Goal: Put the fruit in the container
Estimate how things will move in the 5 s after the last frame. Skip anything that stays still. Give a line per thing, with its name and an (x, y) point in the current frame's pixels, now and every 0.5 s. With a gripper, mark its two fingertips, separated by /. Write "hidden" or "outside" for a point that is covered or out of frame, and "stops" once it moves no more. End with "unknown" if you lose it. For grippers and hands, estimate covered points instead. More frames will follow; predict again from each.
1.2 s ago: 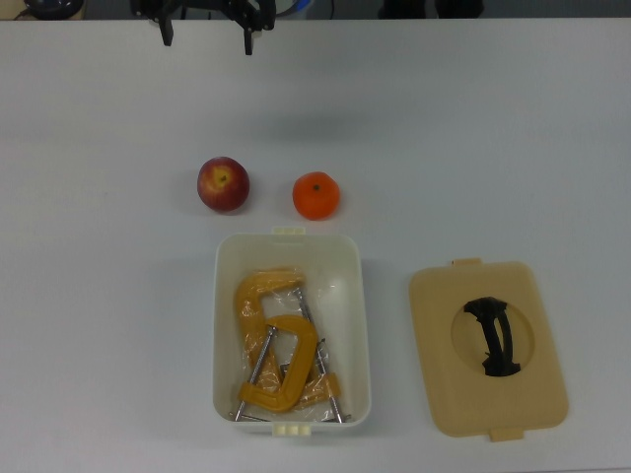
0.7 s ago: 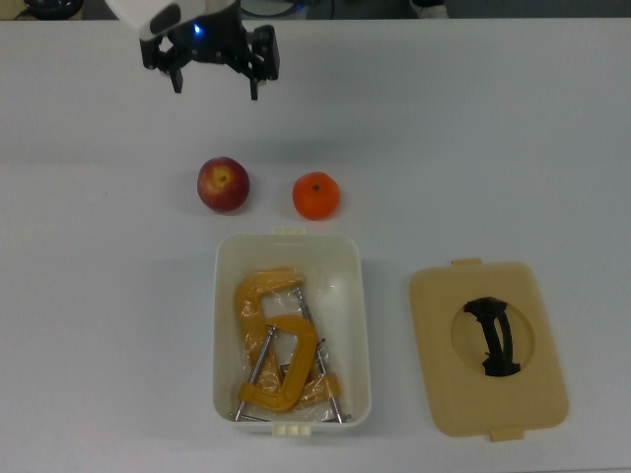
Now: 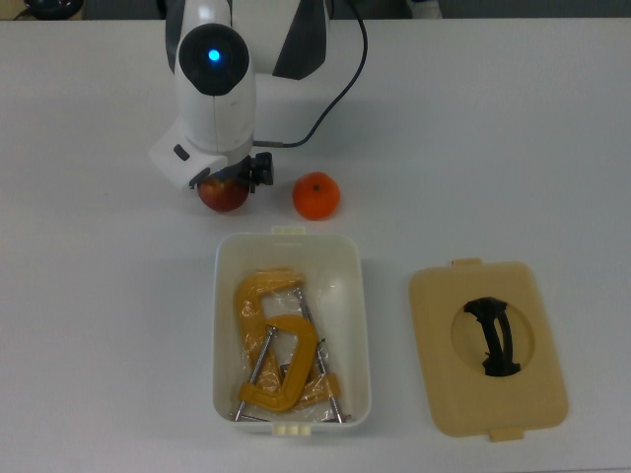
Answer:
red apple: (223, 184) (215, 178) (201, 198) (264, 267) (254, 297) stops
orange mandarin: (315, 195) (315, 195) (315, 195) (315, 195) (315, 195) (315, 195) (312, 190) (297, 194) (291, 235) (308, 274) (331, 293)
gripper: (195, 185)/(251, 189) (191, 182)/(242, 186) (167, 195)/(233, 201) (230, 274)/(296, 271) (265, 190)/(328, 185) (287, 191)/(341, 182) (293, 205)/(337, 198) (272, 187)/(325, 182) (261, 256)/(320, 257) (250, 238)/(320, 243) (233, 94)/(303, 102)

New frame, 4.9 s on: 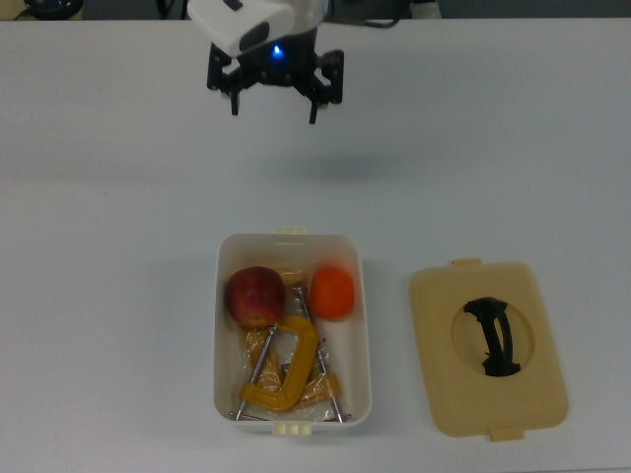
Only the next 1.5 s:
gripper: (238, 112)/(309, 120) (203, 57)/(274, 66) (197, 54)/(269, 62) (197, 53)/(269, 62)

